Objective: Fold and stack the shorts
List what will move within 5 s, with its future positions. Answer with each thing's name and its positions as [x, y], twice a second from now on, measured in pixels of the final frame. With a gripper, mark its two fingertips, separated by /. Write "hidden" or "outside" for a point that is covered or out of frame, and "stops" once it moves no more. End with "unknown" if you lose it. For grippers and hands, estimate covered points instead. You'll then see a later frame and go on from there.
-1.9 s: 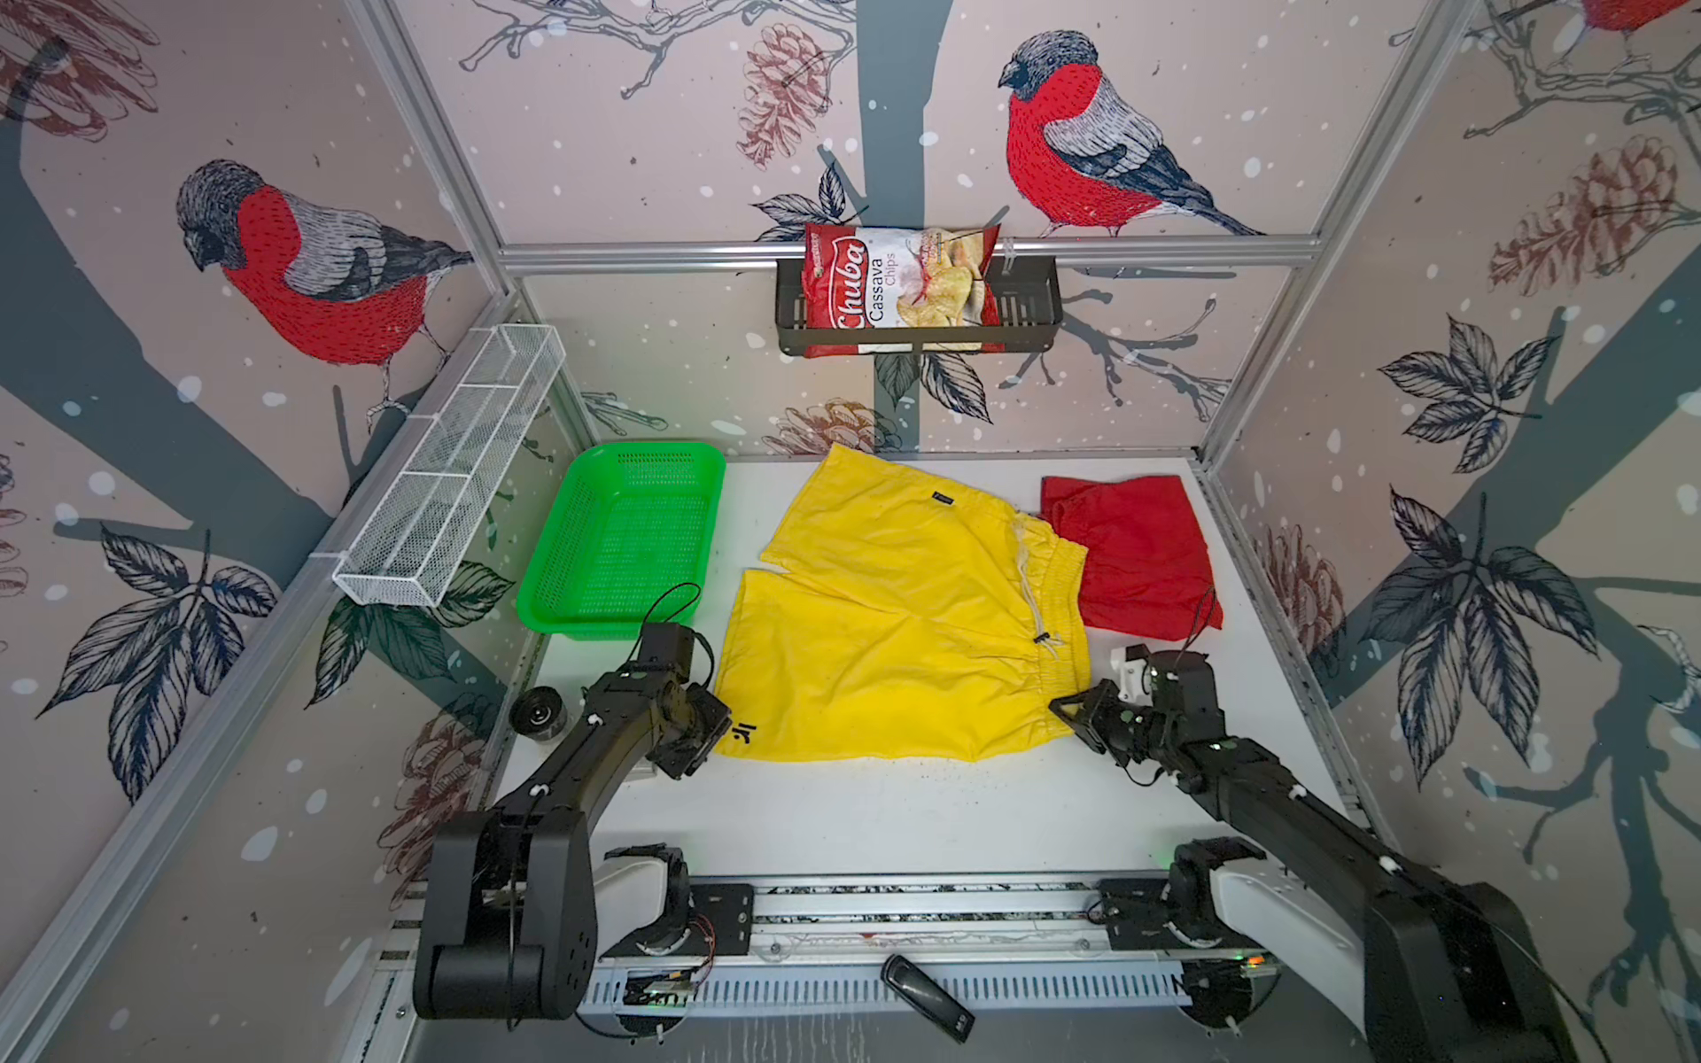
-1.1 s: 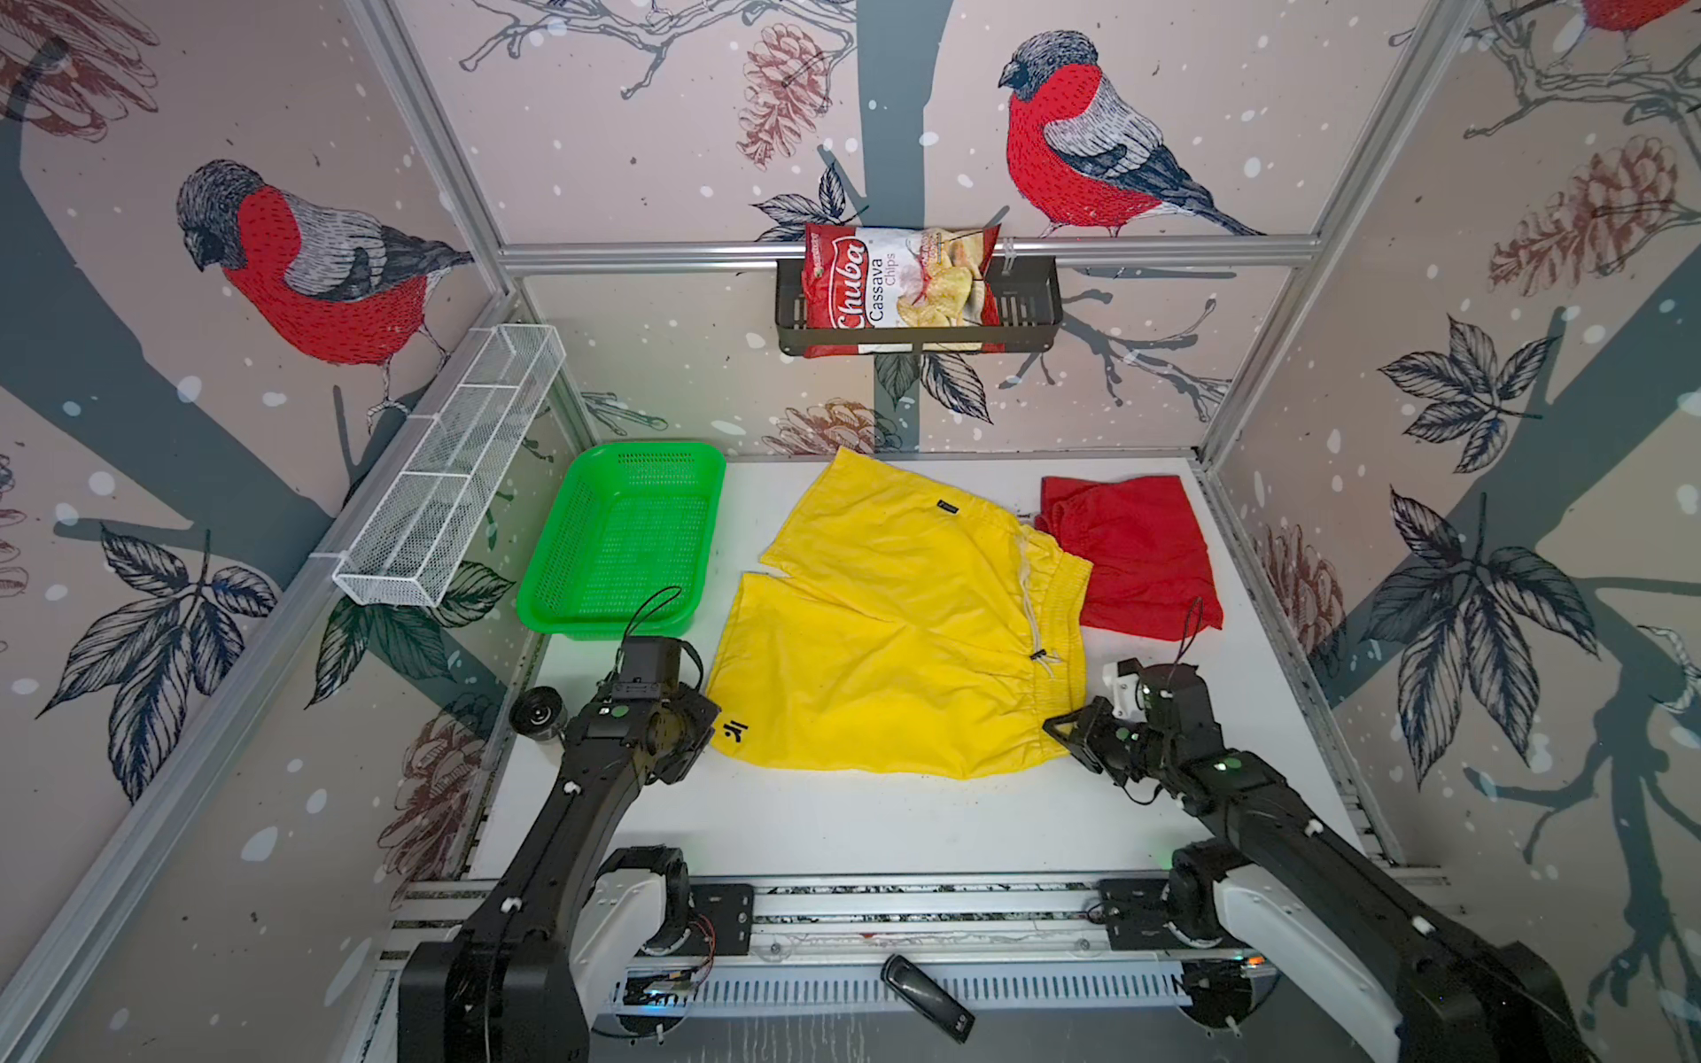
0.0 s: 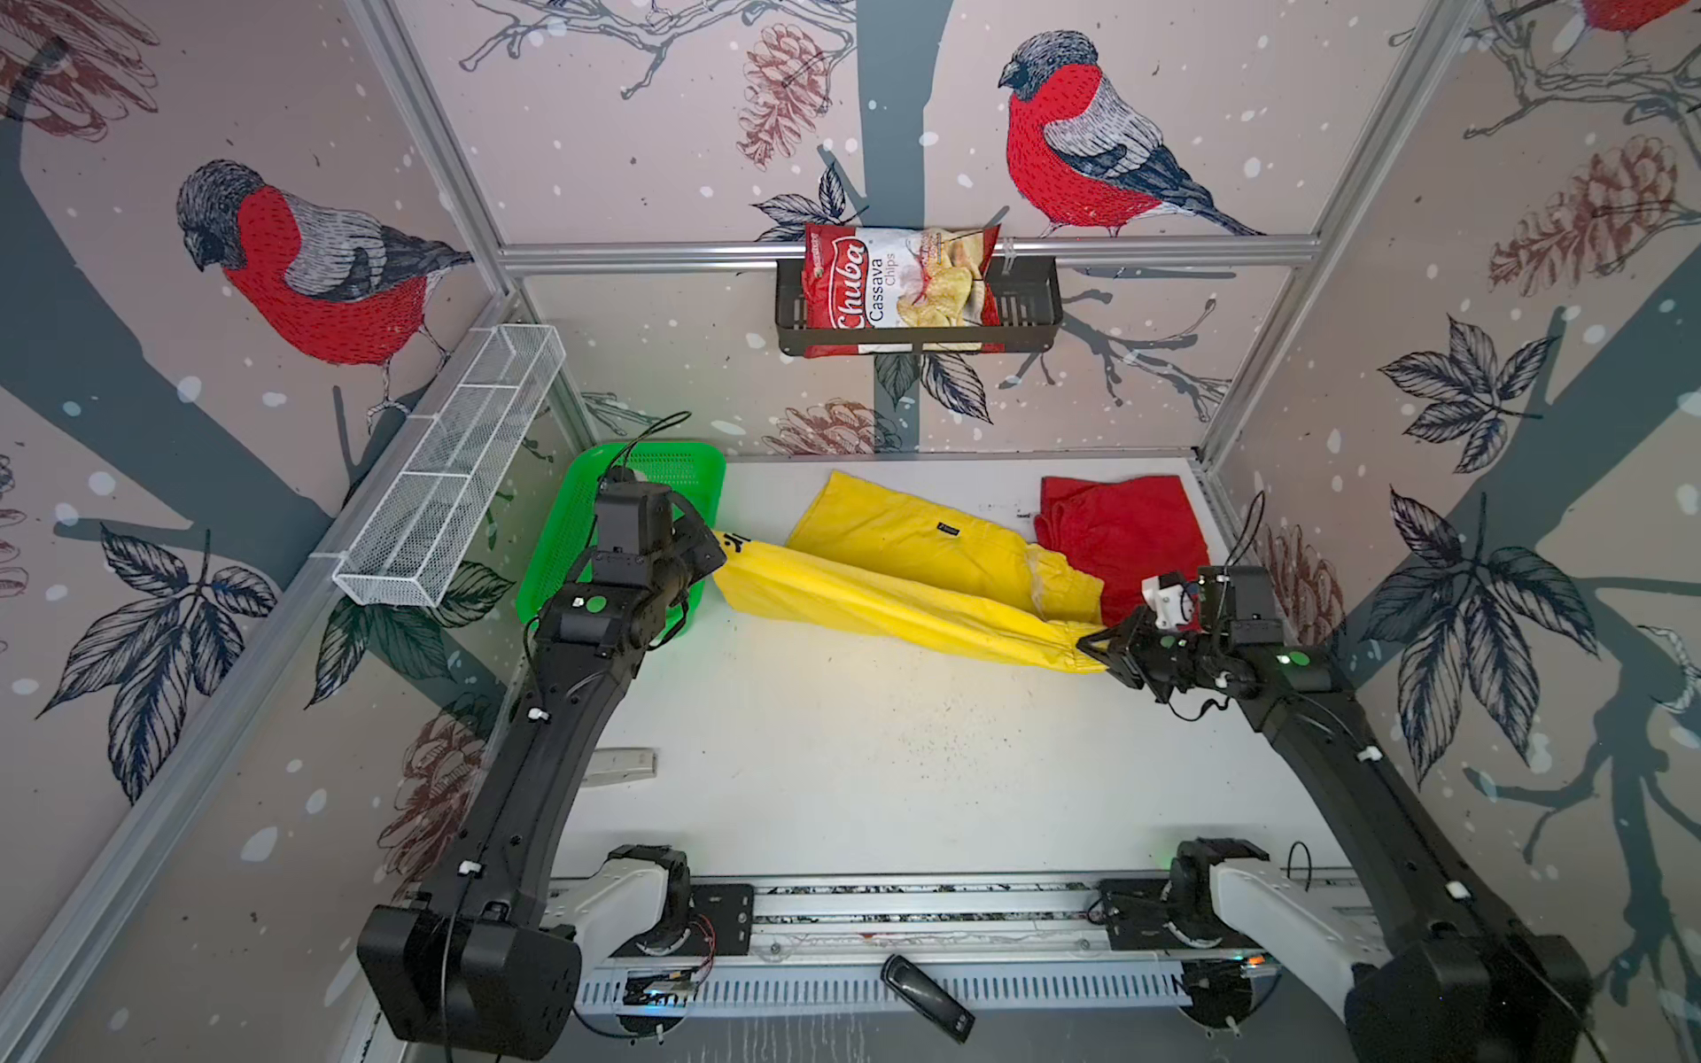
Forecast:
left gripper: [720, 539]/[718, 550] [710, 531]/[707, 542] [728, 529]/[726, 539] [751, 501]/[748, 512] [755, 485]/[752, 495] [768, 473]/[765, 484] [784, 468]/[781, 478] [803, 468]/[800, 478] [816, 477]/[811, 490] [818, 507]/[812, 519] [812, 550]/[806, 561]
right gripper: [1076, 640]/[1082, 648] [1079, 659]/[1084, 667] [1076, 662]/[1082, 670] [1076, 629]/[1079, 637] [1079, 622]/[1081, 630] [1076, 614]/[1082, 622] [1079, 606]/[1082, 614] [1079, 598]/[1082, 606] [1089, 575]/[1101, 595] [1045, 567]/[1058, 588] [965, 568]/[974, 585]

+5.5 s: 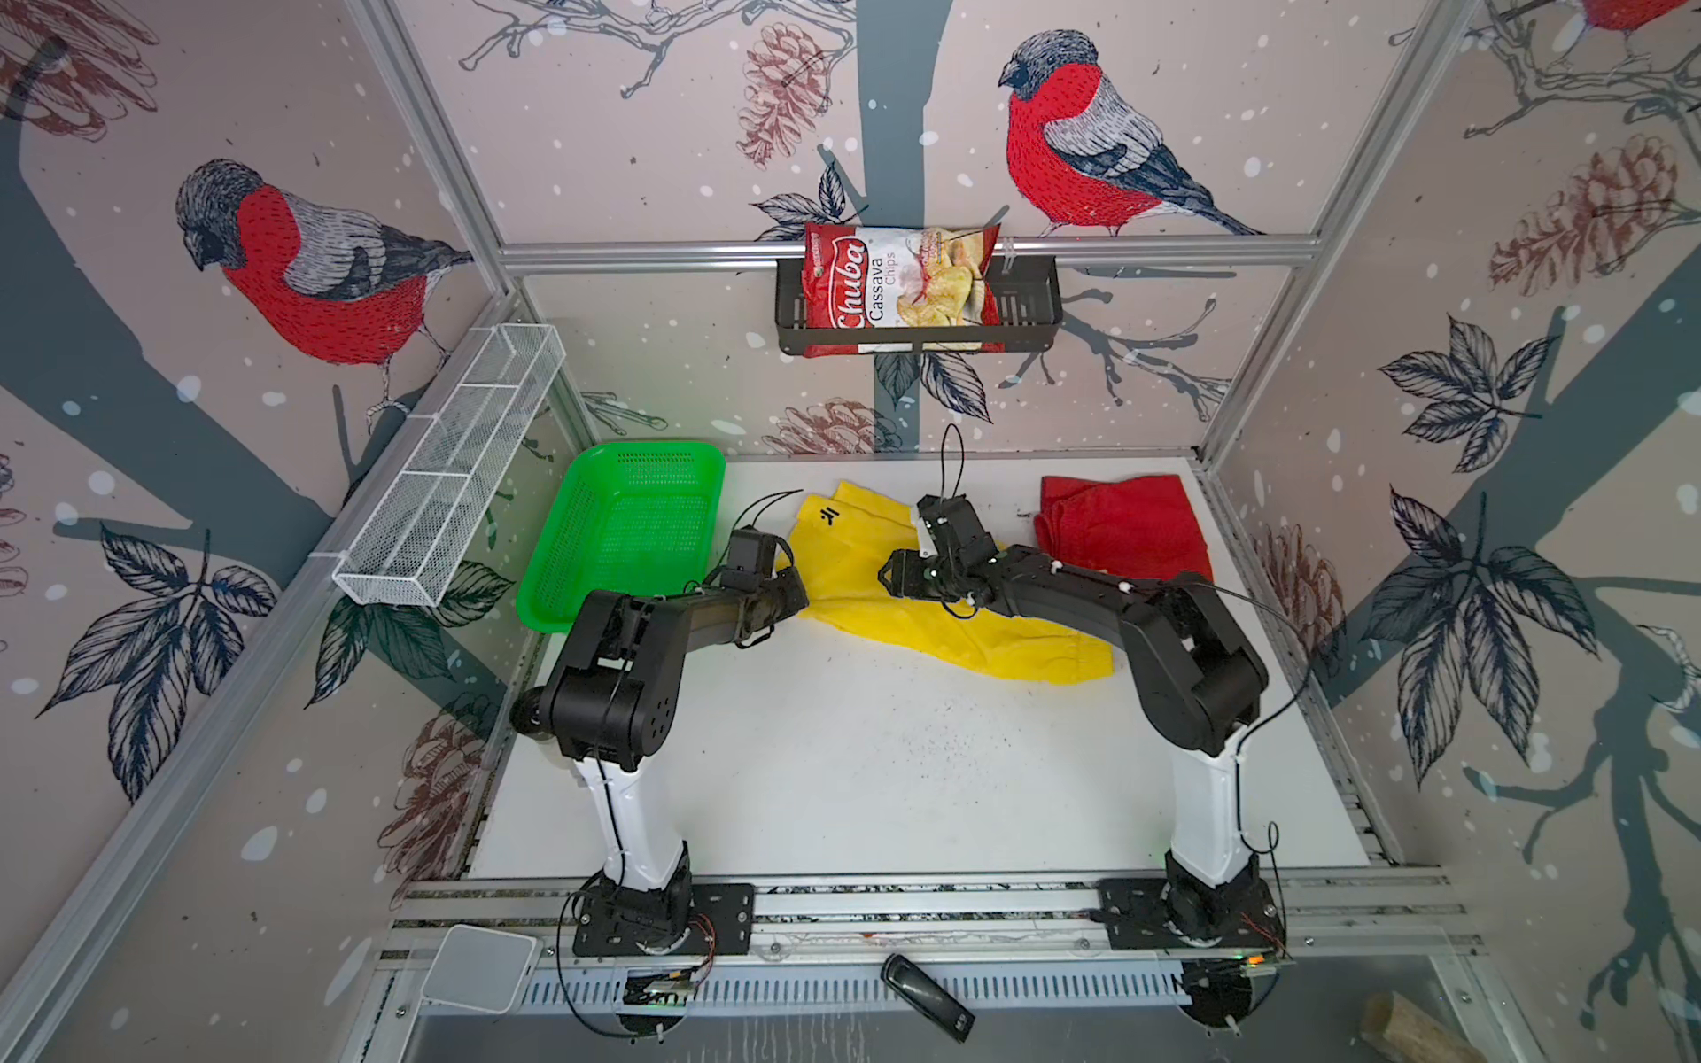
yellow shorts: [930, 590] [933, 588] [938, 586] [937, 587] [921, 602] [906, 627] stops
left gripper: [805, 595]/[800, 606] [810, 589]/[805, 601] [818, 581]/[813, 593] [820, 590]/[814, 603] [808, 631]/[804, 642] [810, 616]/[807, 629] [837, 590]/[833, 604] [828, 517]/[818, 533] [814, 584]/[806, 600] [796, 648]/[791, 665] [833, 652]/[825, 669]
right gripper: [880, 569]/[885, 582] [890, 574]/[896, 588] [913, 591]/[920, 604] [927, 617]/[935, 631] [915, 656]/[923, 670] [896, 656]/[904, 670] [890, 681]/[898, 694] [879, 645]/[889, 661] [893, 586]/[904, 601] [945, 569]/[957, 585] [1019, 554]/[1037, 580]

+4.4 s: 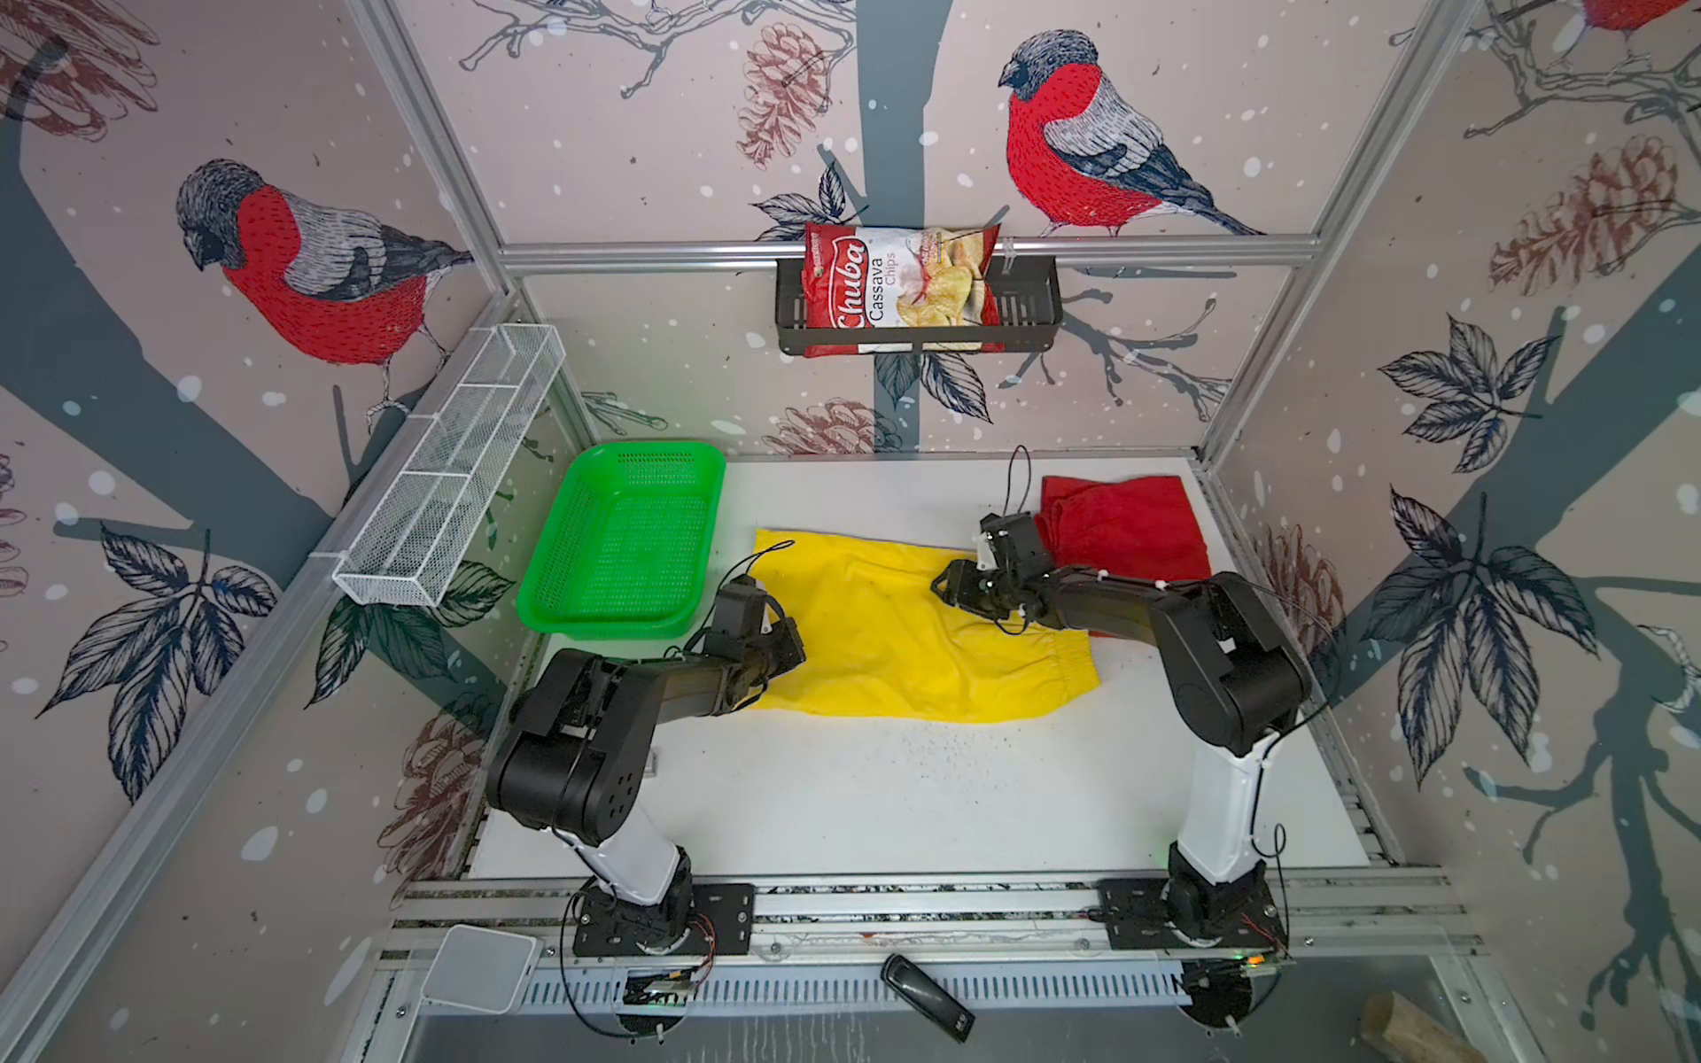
left gripper: [800, 648]/[795, 664] [787, 648]/[781, 667] [960, 662]/[945, 676] [1065, 706]/[1054, 717] [1049, 712]/[1038, 728] [1042, 717]/[1034, 733] [1052, 714]/[1044, 729] [1044, 682]/[1042, 706] [1017, 621]/[1023, 663] [1029, 631]/[1026, 678] [1061, 676]/[1049, 718]
right gripper: [930, 582]/[941, 595] [986, 534]/[1002, 558] [1110, 607]/[1133, 640] [1132, 641]/[1154, 676] [1112, 646]/[1136, 685] [1066, 643]/[1088, 696] [1053, 637]/[1080, 687] [1042, 634]/[1070, 674] [1033, 631]/[1061, 665] [1054, 619]/[1079, 660] [1074, 638]/[1104, 678]

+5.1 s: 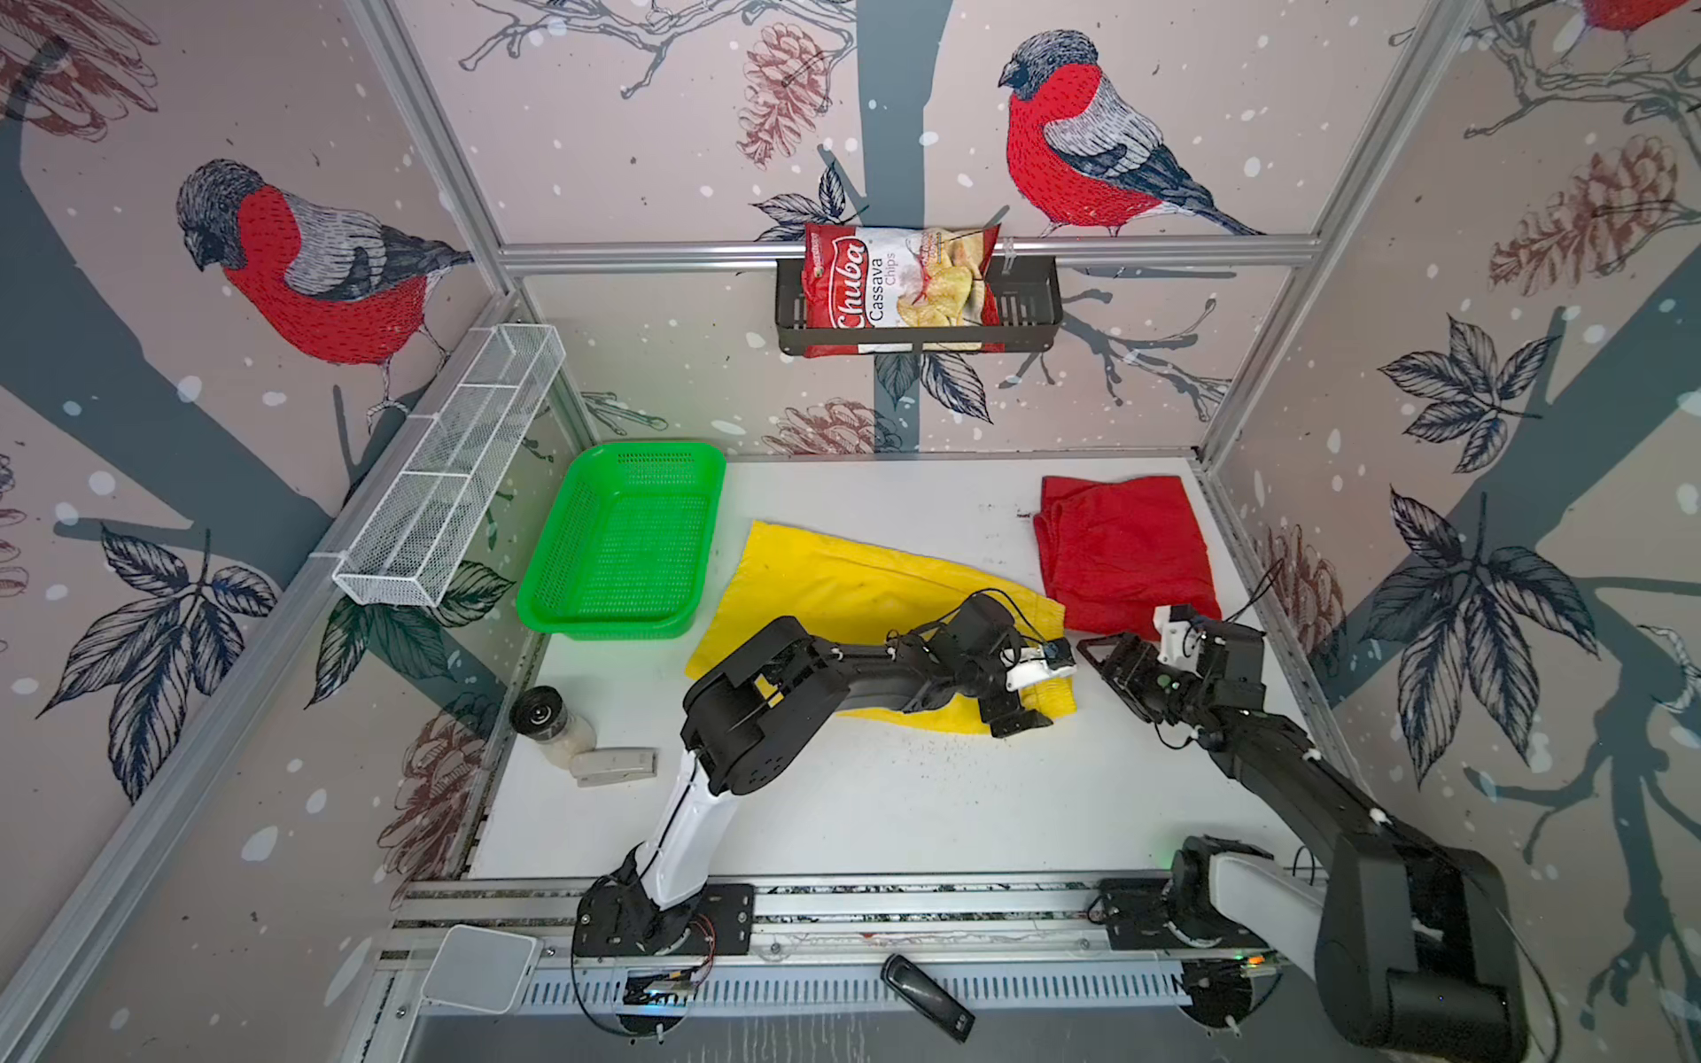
yellow shorts: [877, 630] [874, 630] [872, 630] [872, 630] [869, 627] [890, 619] [911, 610] [927, 604] [926, 609] stops
left gripper: [1066, 683]/[1053, 723] [1047, 686]/[1031, 712] [1029, 710]/[1018, 733] [1031, 723]/[1023, 739] [999, 659]/[1018, 731] [951, 652]/[961, 705] [902, 646]/[904, 680] [860, 635]/[855, 655] [844, 611]/[837, 635] [861, 609]/[853, 630] [866, 617]/[858, 638]
right gripper: [1076, 643]/[1108, 683] [1066, 659]/[1090, 704] [1053, 651]/[1060, 704] [1029, 638]/[1066, 696] [1031, 654]/[1063, 691] [997, 605]/[1019, 635] [963, 557]/[976, 579] [931, 522]/[938, 538] [908, 540]/[921, 558] [924, 597]/[937, 612] [952, 635]/[965, 650]

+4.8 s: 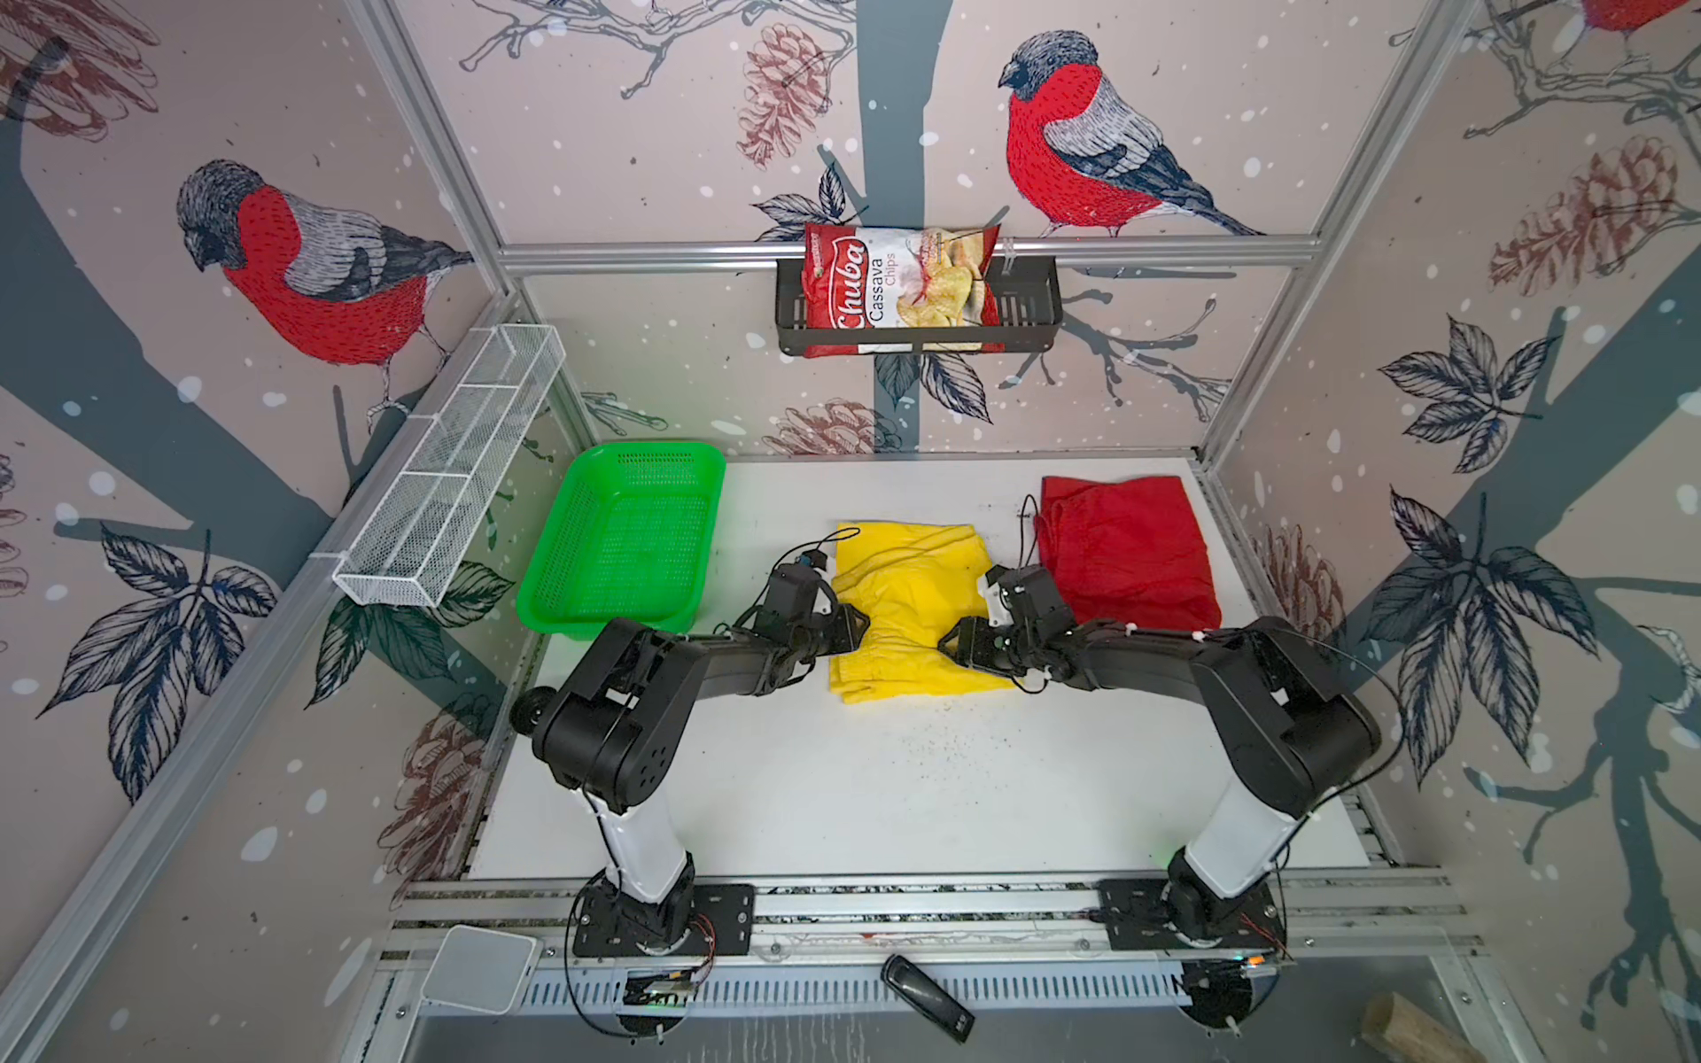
yellow shorts: [920, 611] [912, 625] [911, 628] [912, 627] [910, 623] [919, 613] [957, 589] [1002, 549] [1042, 525] [1070, 509] [1084, 501]
right gripper: [938, 643]/[949, 656] [978, 619]/[997, 638] [988, 618]/[1013, 641] [975, 632]/[1006, 660] [959, 631]/[991, 659] [957, 610]/[983, 633] [996, 555]/[1004, 568] [1029, 506]/[1033, 520] [1057, 474]/[1060, 487] [1075, 453]/[1077, 466] [1090, 441]/[1092, 454]

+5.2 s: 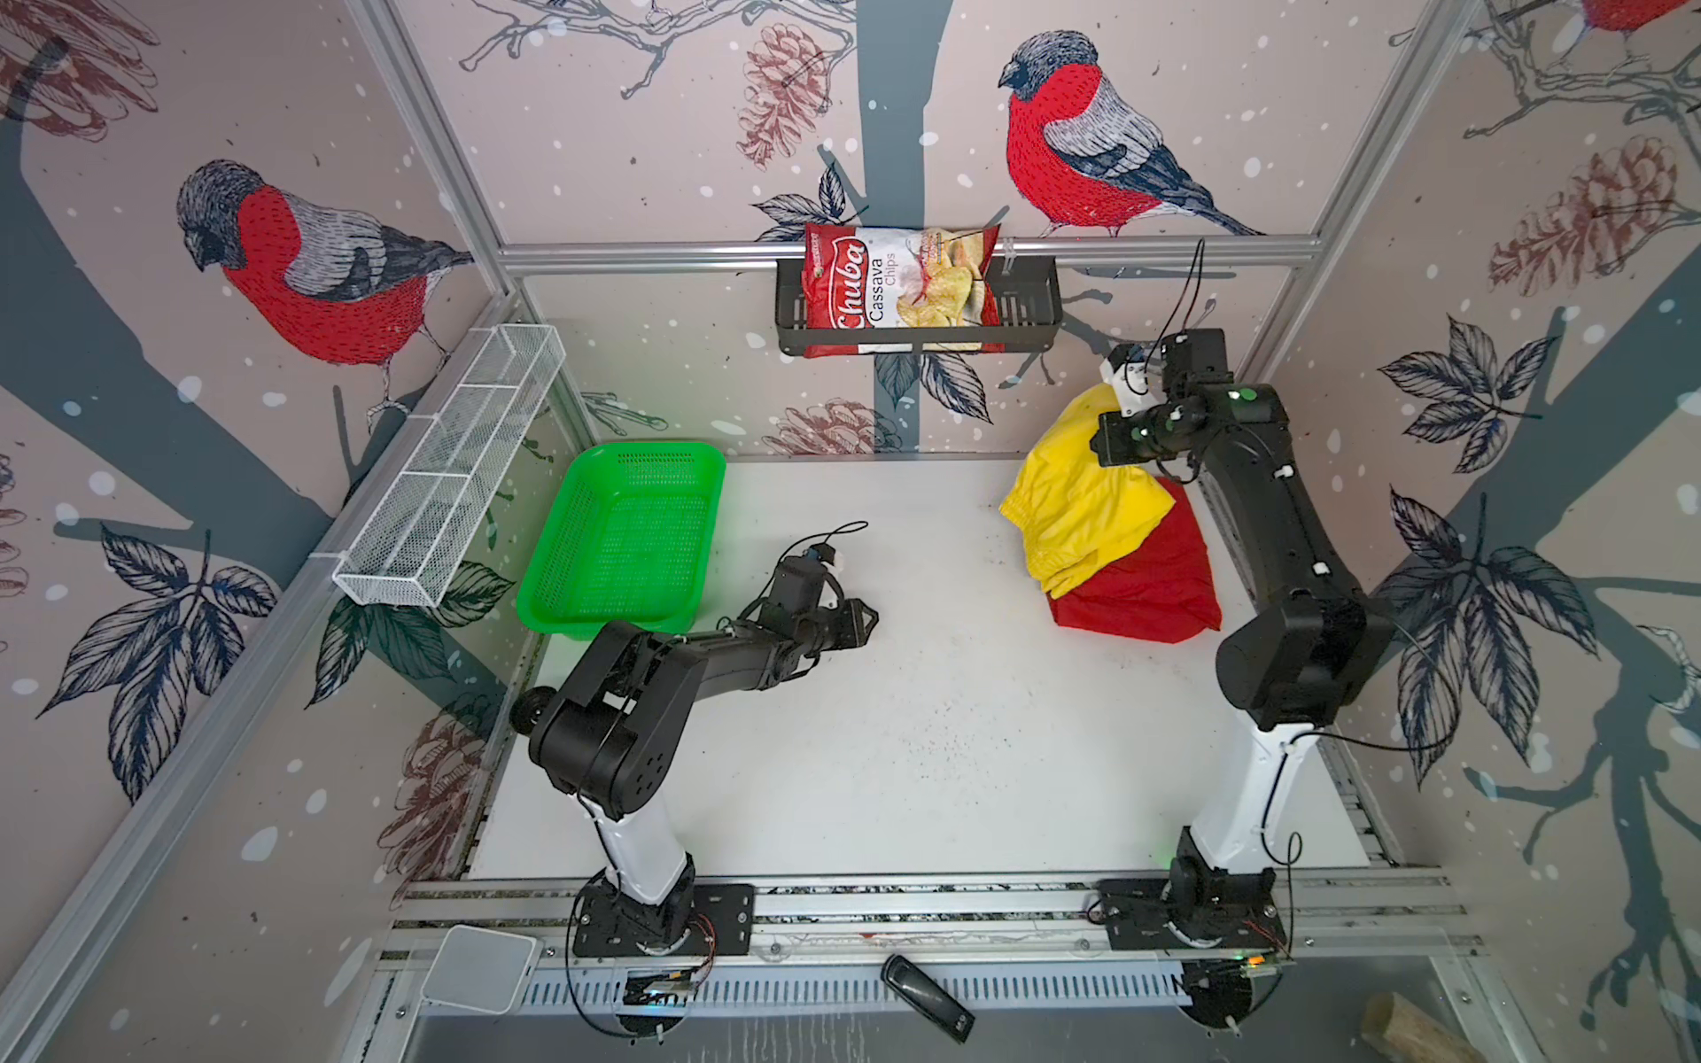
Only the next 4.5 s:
yellow shorts: [1087, 500] [1103, 510] [1118, 524] [1127, 532] stops
left gripper: [877, 611]/[869, 632] [877, 611]/[869, 632] [879, 606]/[871, 629] [879, 603]/[871, 627] [877, 600]/[869, 624] [877, 598]/[869, 622] [853, 582]/[845, 608] [712, 566]/[768, 566] [657, 606]/[726, 595] [629, 610]/[705, 594]
right gripper: [1095, 438]/[1098, 452] [1124, 454]/[1130, 465] [1159, 486]/[1165, 497] [1181, 507]/[1187, 519] [1190, 501]/[1192, 520] [1175, 537]/[1185, 553] [1185, 502]/[1196, 521] [1169, 537]/[1193, 492] [1141, 592]/[1198, 607] [1131, 586]/[1190, 609]

